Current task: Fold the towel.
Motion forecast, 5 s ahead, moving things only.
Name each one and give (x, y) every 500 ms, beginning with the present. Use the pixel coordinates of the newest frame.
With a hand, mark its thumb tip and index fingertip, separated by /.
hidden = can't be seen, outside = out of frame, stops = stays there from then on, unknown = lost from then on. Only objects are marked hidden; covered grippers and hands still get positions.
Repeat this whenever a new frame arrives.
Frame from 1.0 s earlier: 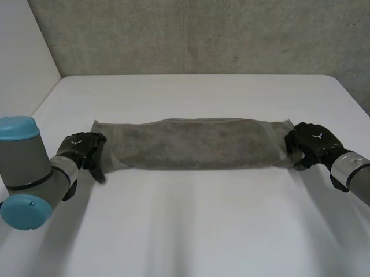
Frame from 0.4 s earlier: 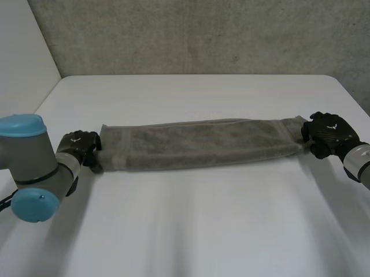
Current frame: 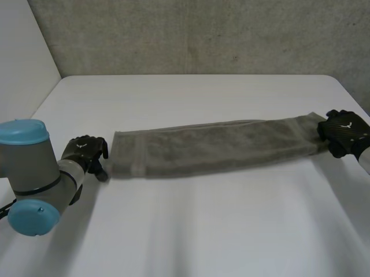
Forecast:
gray towel: (214, 148) (234, 149) (193, 149) (191, 152) (191, 152) (192, 154) (199, 157) (200, 161) (195, 165) stops
left black five-fingered robot hand: (105, 179)/(106, 157) (100, 178)/(102, 144) (94, 177)/(94, 141) (109, 168)/(112, 127) (175, 160)/(182, 117) (136, 149)/(135, 112) (132, 156)/(132, 116) (134, 164)/(136, 117) (127, 163)/(128, 113) (134, 155)/(133, 103) (188, 177)/(193, 128)
right black five-fingered robot hand: (329, 147)/(321, 136) (349, 122)/(340, 110) (161, 139)/(147, 130) (199, 151)/(180, 125) (248, 193)/(227, 155) (244, 180)/(231, 161) (250, 175)/(241, 163) (226, 169)/(214, 154) (189, 163)/(171, 138) (206, 172)/(178, 119) (230, 171)/(216, 125)

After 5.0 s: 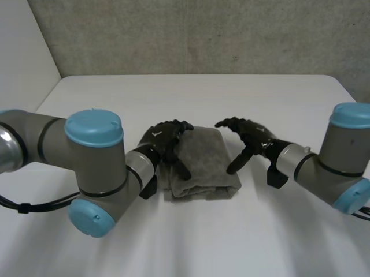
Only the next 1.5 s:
left black five-fingered robot hand: (188, 177)/(193, 128) (161, 184)/(161, 140) (149, 151)/(149, 98) (140, 125)/(139, 65)
right black five-fingered robot hand: (230, 171)/(216, 125) (205, 186)/(194, 143) (237, 148)/(224, 97) (262, 118)/(249, 59)

